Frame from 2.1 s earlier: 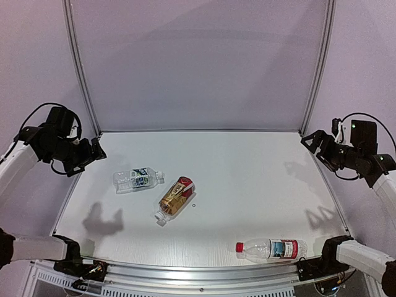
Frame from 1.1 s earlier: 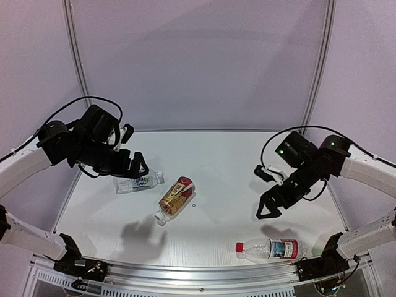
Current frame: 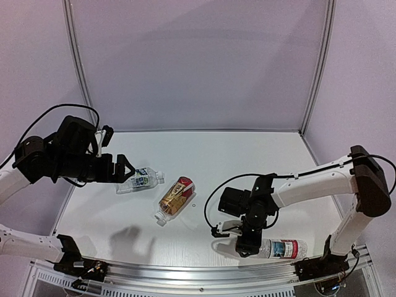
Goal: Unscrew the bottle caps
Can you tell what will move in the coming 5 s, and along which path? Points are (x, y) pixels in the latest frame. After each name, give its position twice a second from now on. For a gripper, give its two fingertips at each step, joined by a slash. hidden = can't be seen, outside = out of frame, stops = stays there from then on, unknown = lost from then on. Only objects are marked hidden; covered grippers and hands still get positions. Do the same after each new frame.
clear water bottle with red label: (274, 249) (264, 237) (242, 219) (234, 204) (238, 191) (237, 190) (237, 190) (238, 189) (238, 189) (238, 181) (236, 150)
red bottle cap: hidden hidden hidden hidden (210, 182) (213, 178) (212, 178) (212, 177) (213, 176) (213, 164) (210, 122)
left gripper: (135, 171)/(121, 172) (137, 167)/(124, 167) (133, 163)/(119, 164) (129, 163)/(115, 164) (128, 165)/(114, 165) (119, 165)/(105, 166) (124, 164)/(110, 165) (133, 160)/(119, 160) (130, 158)/(117, 159) (136, 151)/(123, 152) (158, 125)/(144, 129)
right gripper: (242, 256)/(244, 243) (231, 242)/(233, 232) (207, 221)/(210, 212) (212, 208)/(216, 198) (239, 203)/(245, 191) (242, 206)/(248, 193) (241, 202)/(248, 190) (236, 198)/(243, 186) (237, 201)/(245, 188) (238, 192)/(246, 179) (233, 163)/(242, 150)

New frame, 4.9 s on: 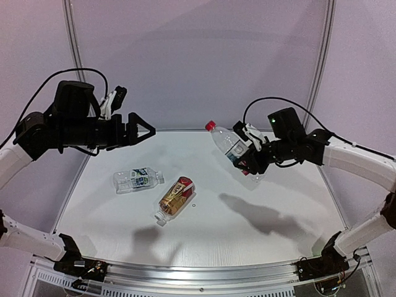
clear water bottle with red label: (236, 152) (232, 138) (233, 140) (226, 140) (217, 141) (210, 141) (210, 139) (207, 135) (204, 137) (199, 139) (195, 139)
red bottle cap: (210, 126) (207, 97) (206, 97) (198, 100) (189, 104) (182, 103) (181, 91) (179, 82) (176, 85) (172, 90) (169, 95)
left gripper: (155, 131)/(141, 134) (178, 85)/(164, 96) (206, 88)/(194, 97) (203, 93)/(191, 102) (196, 98)/(183, 108) (183, 98)/(170, 108) (165, 83)/(150, 93) (183, 80)/(172, 84) (185, 74)/(179, 79) (188, 79)/(182, 84) (183, 85)/(173, 91)
right gripper: (234, 165)/(243, 152) (225, 152)/(236, 141) (226, 154)/(237, 143) (219, 155)/(231, 144) (210, 155)/(223, 146) (203, 156)/(217, 146) (202, 157)/(216, 145) (198, 154)/(213, 142) (196, 157)/(211, 144) (192, 159)/(206, 146) (186, 155)/(201, 144)

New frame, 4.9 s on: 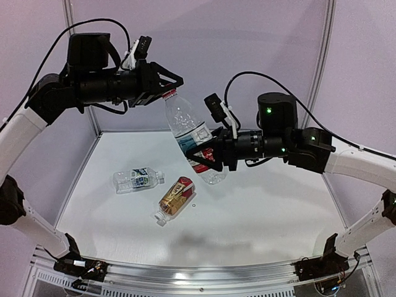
clear water bottle with red label: (194, 137) (196, 145) (208, 141) (201, 139) (199, 141) (199, 142) (190, 139) (197, 141) (198, 141) (186, 147) (187, 145)
red bottle cap: (168, 92) (171, 108) (187, 96) (181, 81) (178, 83) (178, 83) (171, 94) (177, 100) (179, 91) (168, 92) (162, 98)
left gripper: (183, 82)/(173, 88) (181, 101)/(172, 105) (177, 88)/(156, 104) (173, 71)/(166, 83) (187, 73)/(180, 78) (189, 76)/(185, 79) (179, 87)/(172, 94) (178, 97)/(160, 111) (158, 85)/(141, 97) (172, 88)/(163, 94) (168, 94)/(159, 100)
right gripper: (186, 154)/(200, 142) (188, 160)/(203, 149) (199, 157)/(215, 146) (191, 160)/(207, 147) (189, 163)/(206, 150) (188, 163)/(205, 150) (181, 156)/(197, 145) (188, 156)/(203, 146) (187, 159)/(204, 148) (177, 170)/(193, 156) (179, 164)/(194, 151)

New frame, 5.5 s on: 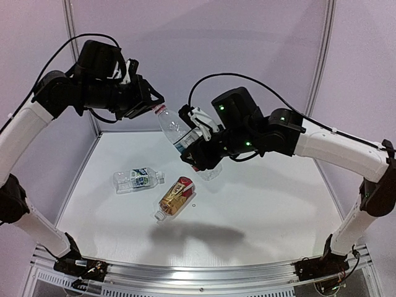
clear water bottle with red label: (189, 142) (193, 150) (204, 156) (216, 150) (221, 149) (217, 147) (204, 150) (200, 153) (200, 155) (200, 156) (169, 144)
red bottle cap: (157, 105) (152, 116) (117, 141) hidden hidden (111, 190) stops
left gripper: (164, 100)/(153, 107) (160, 111)/(149, 119) (127, 136)/(116, 144) (123, 186)/(114, 188) (129, 185)/(117, 185) (142, 148)/(127, 151) (156, 103)/(143, 109) (182, 104)/(171, 109) (186, 106)/(179, 109) (186, 107)/(182, 109) (159, 102)/(155, 104)
right gripper: (181, 157)/(196, 145) (188, 163)/(202, 153) (198, 169)/(213, 158) (208, 164)/(223, 154) (211, 163)/(227, 153) (206, 163)/(223, 152) (195, 168)/(211, 156) (190, 171)/(206, 158) (186, 173)/(208, 154) (184, 172)/(209, 150) (190, 162)/(212, 145)

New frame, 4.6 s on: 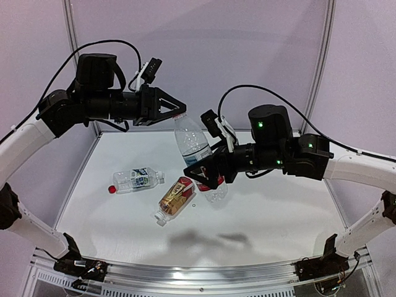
clear water bottle with red label: (199, 156) (163, 141) (129, 128) (115, 128) (116, 138) (119, 141) (122, 144) stops
left gripper: (186, 108)/(182, 110) (153, 100)/(149, 102) (121, 94)/(117, 96) (111, 100)/(107, 102) (115, 111)/(111, 112) (118, 116)/(112, 117) (120, 121)/(114, 122) (123, 125)/(111, 125) (120, 125)/(109, 125) (109, 131)/(98, 132) (91, 152)/(79, 154)
right gripper: (184, 171)/(209, 149) (192, 161)/(213, 144) (203, 155)/(225, 140) (209, 156)/(233, 141) (208, 159)/(233, 142) (208, 160)/(232, 143) (208, 161)/(232, 143) (208, 162)/(231, 144) (205, 170)/(227, 150) (194, 194)/(209, 171) (182, 210)/(175, 187)

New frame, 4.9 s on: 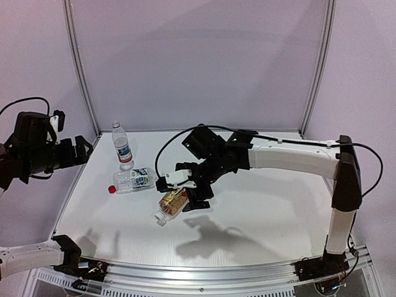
bottle with gold and red label: (176, 198) (176, 198) (176, 199) (181, 199) (192, 200) (195, 201) (196, 202) (195, 202) (194, 201) (193, 198) (199, 163)
left gripper: (93, 148)/(81, 150) (85, 169)/(70, 171) (88, 166)/(74, 168) (91, 165)/(76, 167) (95, 162)/(81, 164) (98, 161)/(83, 163) (102, 158)/(87, 159) (104, 153)/(90, 155) (109, 152)/(95, 153) (114, 146)/(100, 148) (119, 123)/(103, 130)
right gripper: (183, 210)/(176, 186) (179, 210)/(167, 191) (178, 212)/(168, 195) (175, 208)/(171, 194) (180, 205)/(183, 195) (189, 200)/(195, 189) (189, 205)/(197, 191) (189, 210)/(197, 194) (190, 211)/(198, 195) (190, 202)/(199, 189) (192, 165)/(205, 155)

